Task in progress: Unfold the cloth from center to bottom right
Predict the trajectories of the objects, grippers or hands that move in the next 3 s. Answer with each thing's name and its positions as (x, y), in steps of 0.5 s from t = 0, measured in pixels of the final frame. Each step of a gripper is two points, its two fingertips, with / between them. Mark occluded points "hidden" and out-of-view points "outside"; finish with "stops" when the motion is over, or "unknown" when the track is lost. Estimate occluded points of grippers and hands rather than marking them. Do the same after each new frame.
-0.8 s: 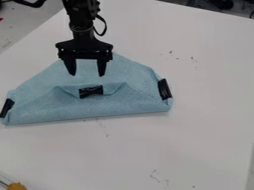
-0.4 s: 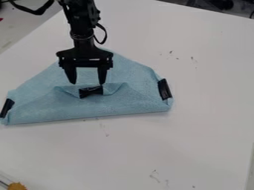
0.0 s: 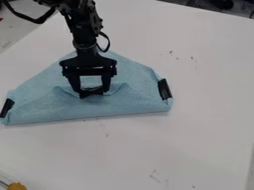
light blue cloth with black tape: (92, 91) (92, 91) (92, 91) (92, 90) (92, 92) (91, 95) (89, 106)
black robot gripper: (78, 92)/(106, 92) (80, 96)/(108, 95) (82, 98)/(102, 96) (87, 93)/(97, 91) (87, 103)/(95, 100) (84, 120)/(96, 115) (77, 144)/(108, 132)

